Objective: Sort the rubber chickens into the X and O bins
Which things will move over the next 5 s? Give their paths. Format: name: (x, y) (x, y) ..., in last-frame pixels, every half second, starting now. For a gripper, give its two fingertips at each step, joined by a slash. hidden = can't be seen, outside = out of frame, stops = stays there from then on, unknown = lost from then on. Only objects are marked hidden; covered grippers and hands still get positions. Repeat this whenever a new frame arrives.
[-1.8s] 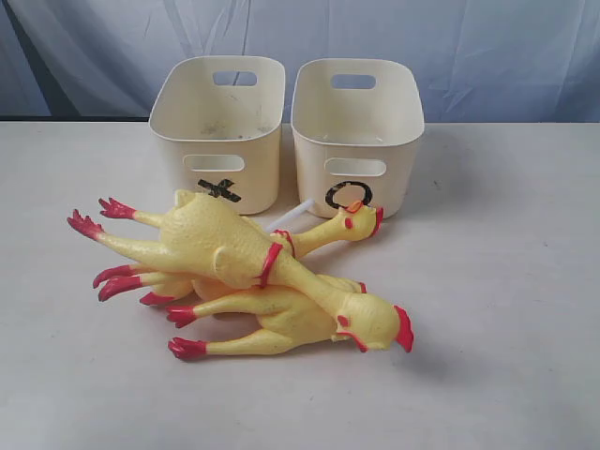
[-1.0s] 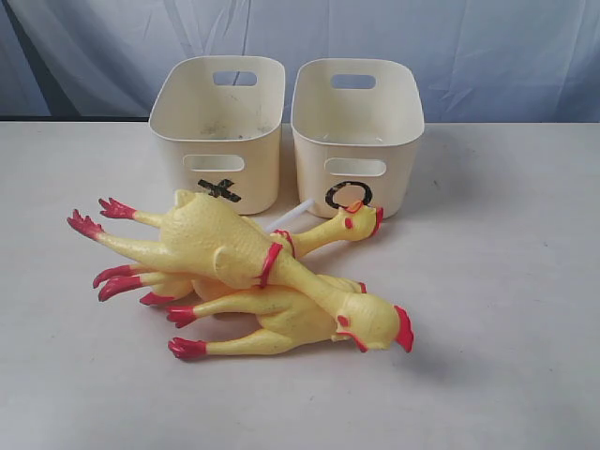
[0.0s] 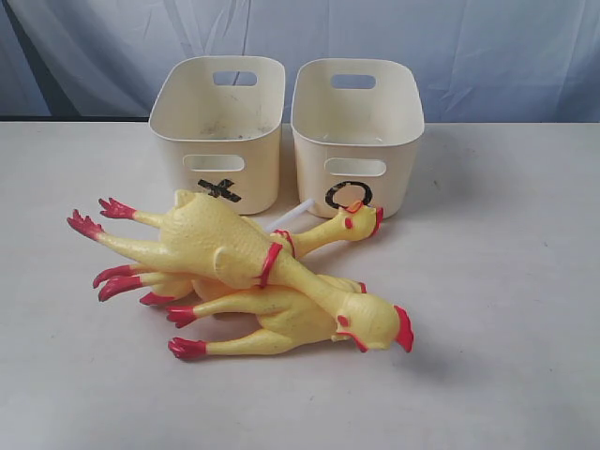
robot's right gripper: outside outside outside outside outside outside (503, 219)/(503, 219) (402, 258)/(404, 256) (329, 297)/(368, 260) (291, 305)/(324, 263) (294, 303)/(325, 259)

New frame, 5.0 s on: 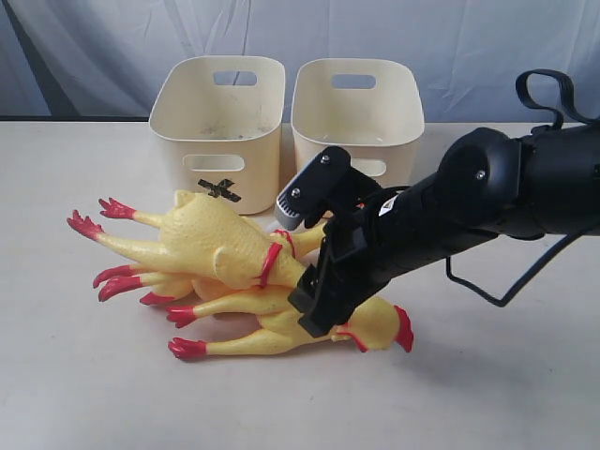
large rubber chicken: (246, 261) (246, 261) (246, 261) (250, 255) (249, 244) (245, 189) (283, 118) (367, 93) (426, 75) (396, 89) (387, 109)
robot's right gripper: (294, 303)/(325, 259) (303, 312)/(333, 266) (308, 313)/(337, 266) (317, 304)/(331, 281) (318, 297)/(329, 281) (317, 249)/(329, 233) (358, 130)/(376, 122) (438, 90)/(458, 83) (448, 105)/(467, 98) (413, 125)/(431, 121) (405, 142)/(423, 139)

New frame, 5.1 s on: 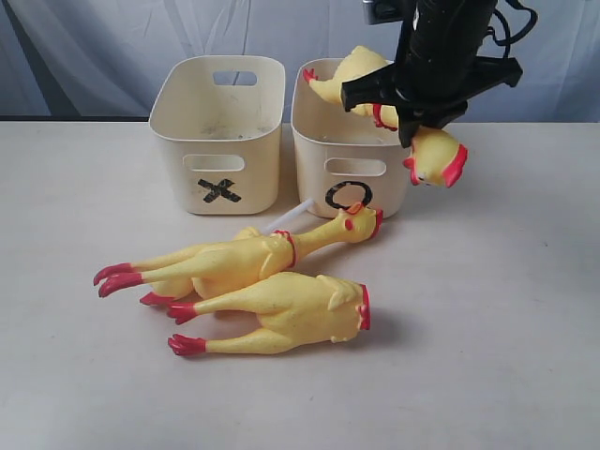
large rubber chicken: (387, 110) (380, 121) (373, 133) (371, 138) stops
robot's left gripper: outside outside outside outside outside outside outside outside outside outside (46, 212)/(46, 212)
robot's right gripper: (405, 142)/(422, 139) (405, 142)/(423, 139) (395, 141)/(430, 136) (390, 135)/(432, 130) (385, 69)/(430, 64) outside outside outside outside stops

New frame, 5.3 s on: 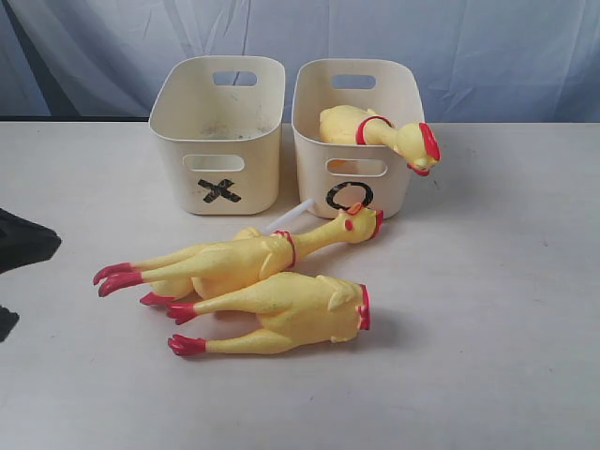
headless rubber chicken body: (279, 315) (279, 315) (279, 315) (279, 315) (279, 315) (281, 315) (282, 315) (283, 309) (290, 300) (314, 304) (275, 165)
robot's left gripper: (53, 245)/(53, 245) (179, 296)/(178, 308) (247, 274)/(250, 330) (269, 281)/(266, 335) (284, 272)/(278, 329) (287, 277)/(284, 338) (289, 286)/(286, 336) (289, 287)/(286, 334) (284, 270)/(284, 317) (313, 275)/(315, 323) (265, 135)/(277, 164)

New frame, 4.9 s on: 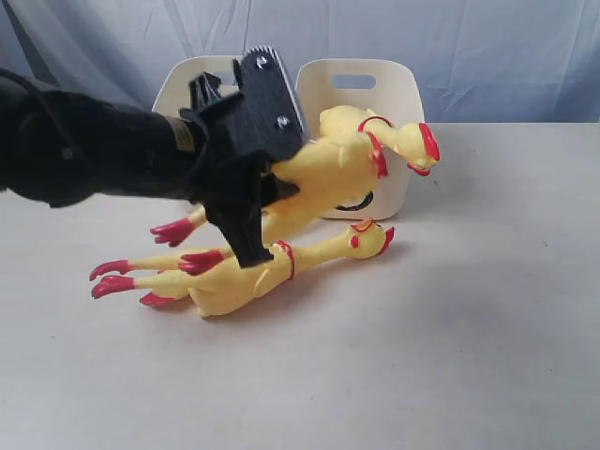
headless rubber chicken body: (291, 192) (225, 71) (246, 37) (236, 64) (232, 91) (230, 109) (230, 122) (230, 136) stops
robot's left gripper: (288, 166)/(298, 198) (208, 40)/(227, 65) (239, 11)/(254, 32) (229, 44)/(241, 61) (224, 78)/(235, 92) (222, 77)/(240, 100) (221, 72)/(241, 97) (211, 42)/(212, 43) (157, 80)/(157, 80) outside outside
robot's right gripper: outside outside outside outside outside outside outside outside outside (547, 332)/(575, 263) (402, 263)/(414, 207)

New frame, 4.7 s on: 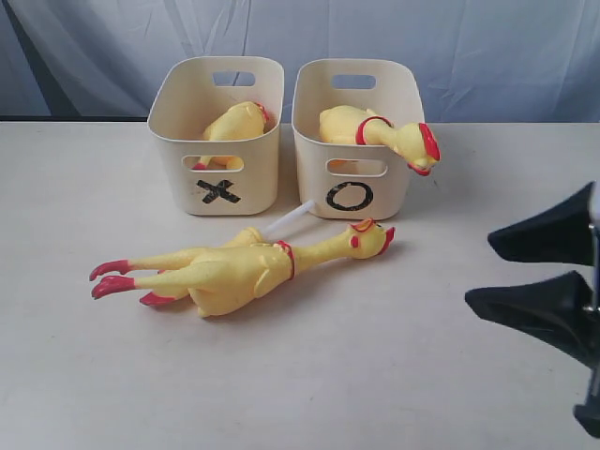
slender rubber chicken: (246, 269) (246, 269) (246, 269) (246, 269) (246, 269) (246, 269) (246, 269) (248, 271) (250, 279) (231, 273) (255, 183)
robot's right gripper: (467, 308)/(488, 248) (373, 243)/(378, 189) (345, 268)/(340, 224) (322, 276)/(310, 237) (323, 264)/(310, 229) (332, 273)/(318, 240) (329, 265)/(319, 243) (330, 264)/(324, 251) (335, 261)/(330, 249) (336, 290)/(334, 275) (330, 249)/(336, 234)

